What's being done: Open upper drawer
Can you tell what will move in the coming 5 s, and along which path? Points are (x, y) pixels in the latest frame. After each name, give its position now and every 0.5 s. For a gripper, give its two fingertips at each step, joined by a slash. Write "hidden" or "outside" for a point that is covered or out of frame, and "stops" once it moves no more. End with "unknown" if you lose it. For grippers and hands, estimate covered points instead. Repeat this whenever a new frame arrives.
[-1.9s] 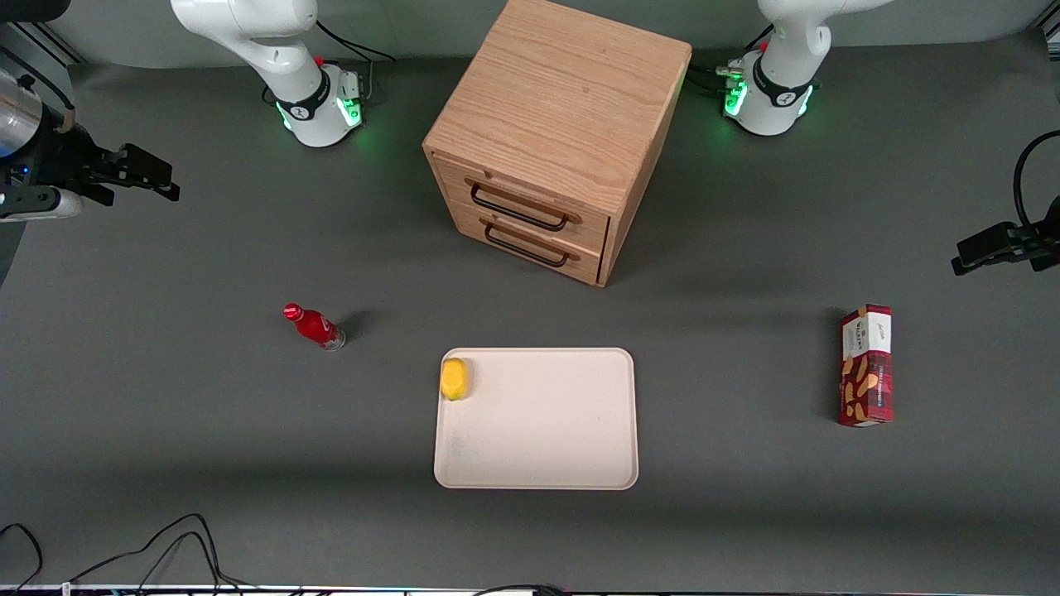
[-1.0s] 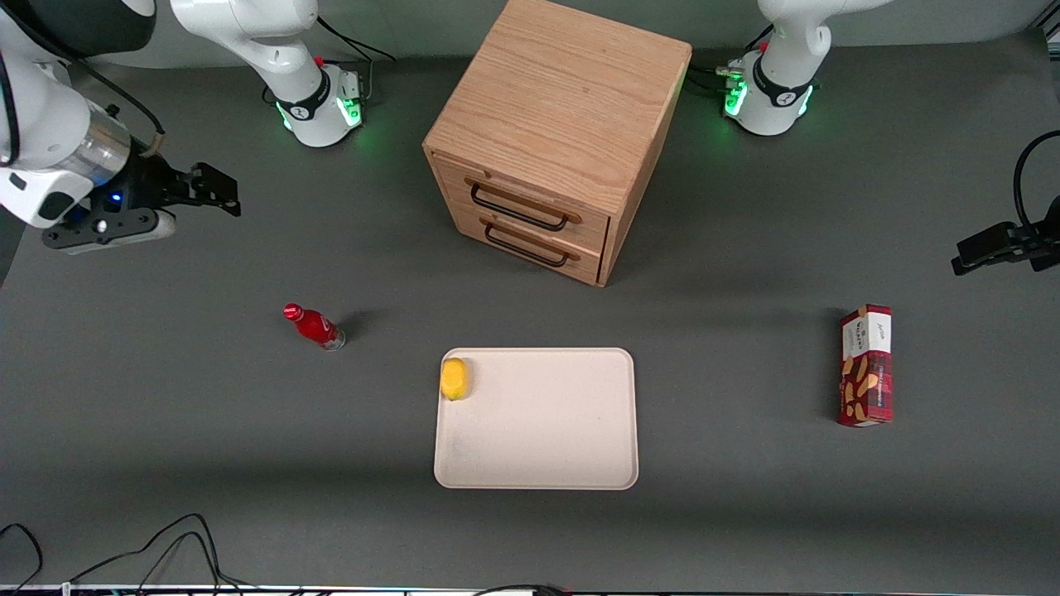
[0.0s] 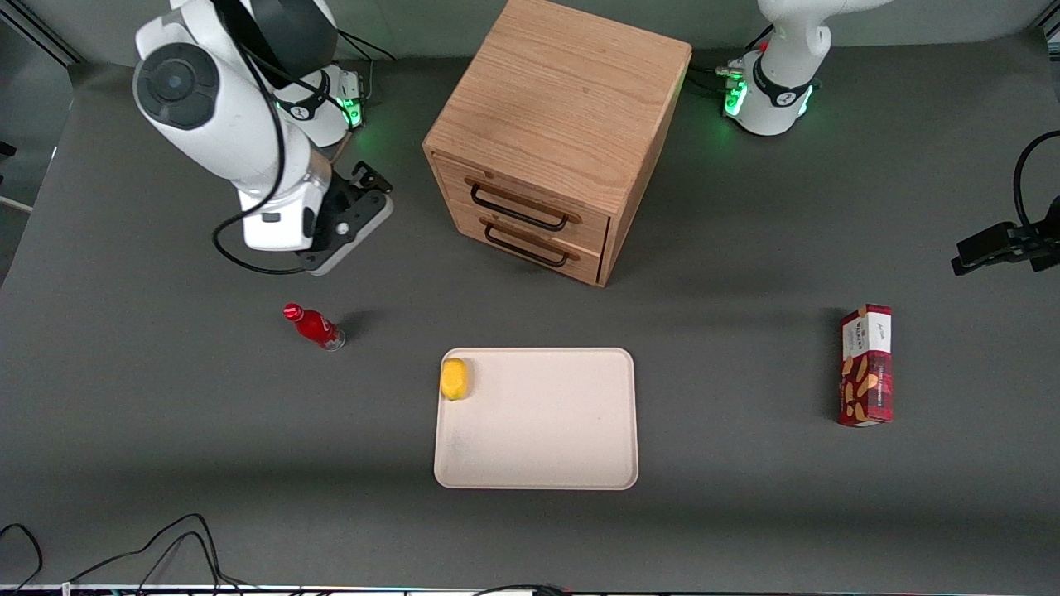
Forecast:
upper wooden drawer with black handle: (550, 146) (550, 146) (550, 146) (550, 146) (550, 146) (550, 146) (548, 149) (543, 160) (537, 172) (529, 190) (520, 209)
gripper: (340, 252)/(383, 212) (398, 251)/(431, 205) (454, 246)/(481, 196) (482, 255)/(506, 206) (495, 251)/(516, 203) (494, 259)/(516, 211) (497, 262)/(518, 215) (489, 276)/(511, 230) (486, 294)/(509, 248) (475, 315)/(500, 269) (465, 332)/(491, 286)

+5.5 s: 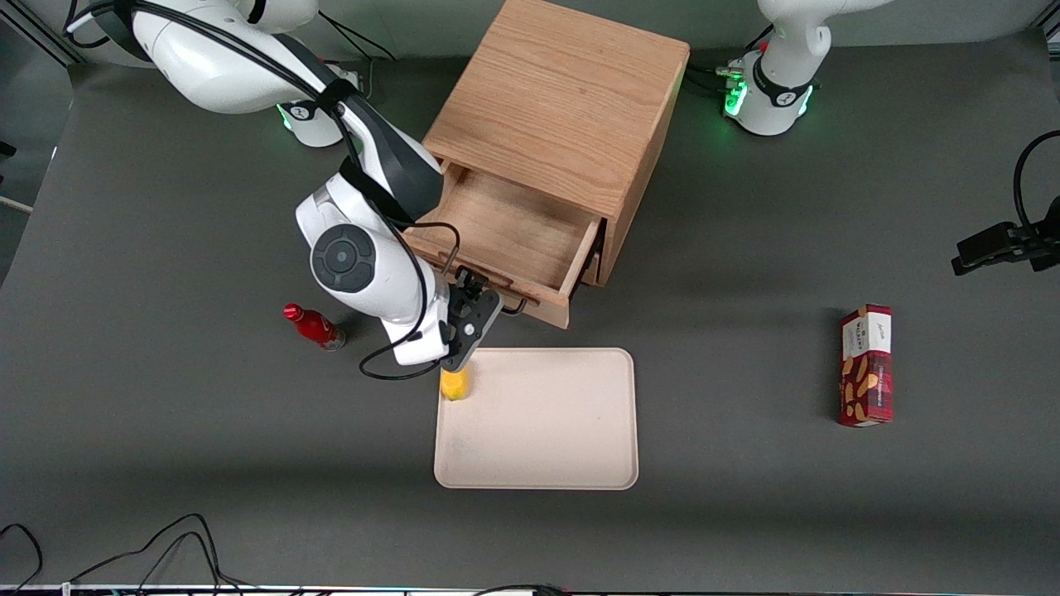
upper wooden drawer with black handle: (512, 225) (506, 237) (502, 244) (500, 248) (498, 252) stops
gripper: (453, 345)/(481, 300) (443, 357)/(473, 313) (435, 363)/(467, 320) (431, 365)/(463, 323) (425, 367)/(457, 325) (413, 378)/(448, 335) (389, 372)/(425, 328) (315, 312)/(361, 271) (215, 260)/(274, 239) (187, 254)/(246, 244) (172, 252)/(232, 244)

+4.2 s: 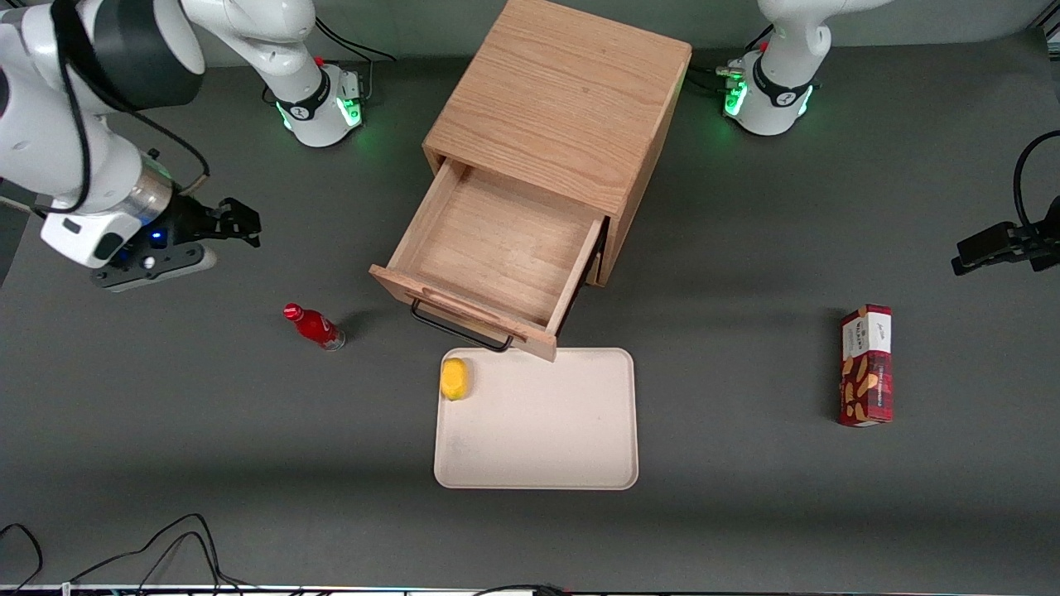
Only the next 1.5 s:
gripper: (195, 258)/(254, 243) (177, 254)/(237, 245) (175, 250)/(235, 241) (161, 242)/(221, 234)

